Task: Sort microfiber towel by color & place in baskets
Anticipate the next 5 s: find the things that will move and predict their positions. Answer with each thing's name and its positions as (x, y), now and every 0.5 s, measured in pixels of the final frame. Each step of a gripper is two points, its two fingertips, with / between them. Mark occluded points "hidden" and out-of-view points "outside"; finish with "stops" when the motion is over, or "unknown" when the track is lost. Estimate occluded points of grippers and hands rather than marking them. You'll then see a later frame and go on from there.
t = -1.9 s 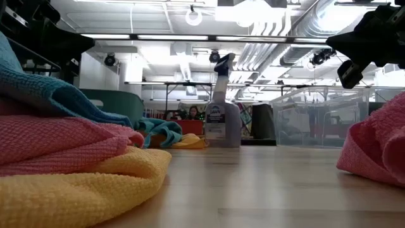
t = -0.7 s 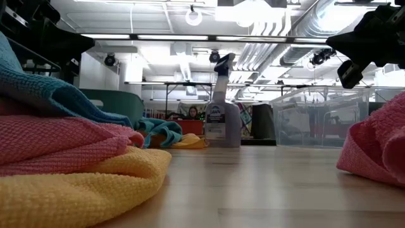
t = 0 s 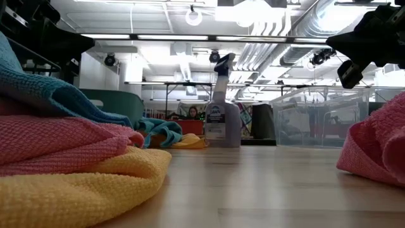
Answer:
teal microfiber towel: (158, 132) (158, 132) (158, 132) (158, 132) (158, 132) (158, 132) (158, 132) (158, 133) (162, 94) (116, 43) (106, 89)
robot's left gripper: (94, 42)/(94, 42) (94, 42)/(94, 42) (94, 40)/(94, 40) outside (163, 39)/(167, 35) (160, 103)/(165, 104) (163, 114)/(168, 117) (156, 123)/(161, 127) (163, 78)/(163, 78) (106, 20)/(106, 20) (114, 75)/(114, 75)

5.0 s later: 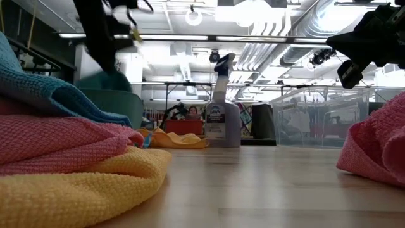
pink microfiber towel: (380, 143) (380, 143) (380, 143) (380, 143) (380, 143) (380, 143) (380, 143) (380, 143) (380, 144) (376, 141) (356, 125)
robot's left gripper: (114, 75)/(114, 75) (108, 99)/(110, 99) (134, 58)/(139, 48) (121, 34)/(97, 18) (181, 22)/outside outside outside outside outside outside outside
robot's right gripper: (327, 43)/(327, 43) (327, 43)/(327, 43) (327, 43)/(327, 43) (327, 43)/(327, 43) (327, 44)/(327, 44) (322, 16)/(322, 16) outside outside/(314, 8) outside outside outside

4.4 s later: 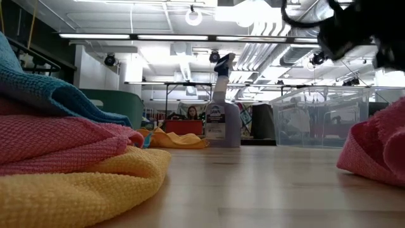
pink microfiber towel: (380, 144) (360, 129) (341, 113) (321, 97) (324, 121) (325, 135) stops
yellow microfiber towel: hidden hidden hidden (391, 148) (391, 148) (391, 148) (391, 148) (391, 148) (393, 150) (394, 153) (248, 34)
robot's right gripper: outside outside (315, 19)/(315, 19) (321, 68)/(321, 68) (310, 50)/(325, 50) (300, 10)/(312, 32) outside outside outside outside outside

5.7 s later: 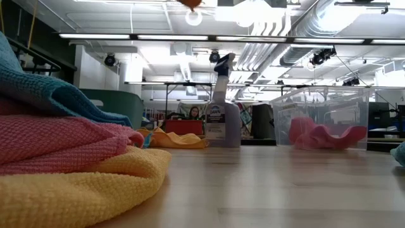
yellow microfiber towel: (190, 3) (186, 16) (185, 1) hidden hidden hidden hidden hidden hidden hidden hidden
robot's left gripper: outside outside outside outside outside outside outside outside (68, 41)/(14, 5) (49, 46)/outside (36, 61)/outside

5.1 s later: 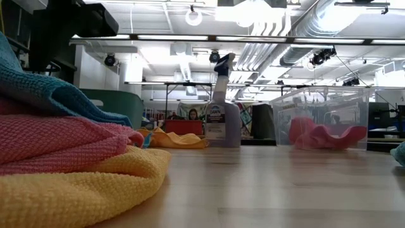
blue microfiber towel: (47, 91) (99, 69) (150, 48) (157, 42) (115, 69) (103, 96) (98, 101) hidden hidden hidden hidden
light teal microfiber towel: (400, 155) (400, 155) (400, 155) (400, 155) (400, 155) (400, 155) (400, 155) (400, 155) (400, 155) (357, 138) (267, 92)
robot's left gripper: (37, 69)/outside (13, 77)/(3, 74) (164, 3)/(164, 3) (151, 9)/(151, 9) (118, 44)/(118, 44) (93, 88)/(95, 89) (112, 57)/(119, 56) (152, 15)/(159, 2) outside outside outside
robot's right gripper: outside outside outside outside outside outside outside outside/(400, 47) outside outside (233, 50)/(234, 50)

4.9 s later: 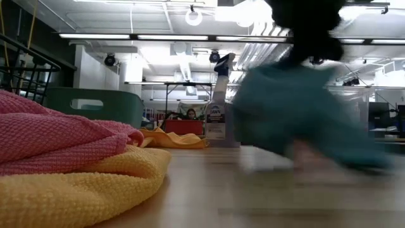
light teal microfiber towel: (299, 115) (160, 25) (117, 45) (105, 84) (97, 104) (95, 108) stops
yellow-orange microfiber towel: (173, 139) (173, 139) (173, 139) (173, 139) (173, 139) (173, 139) (173, 139) (190, 139) (244, 89) (107, 44) (20, 29)
robot's right gripper: (282, 78)/(282, 79) outside (128, 20)/(128, 20) (109, 58)/(117, 69) (147, 62)/(159, 73) (161, 118)/(179, 121) (173, 140)/(190, 143) (212, 147)/(212, 147) (240, 26)/(240, 26) outside outside

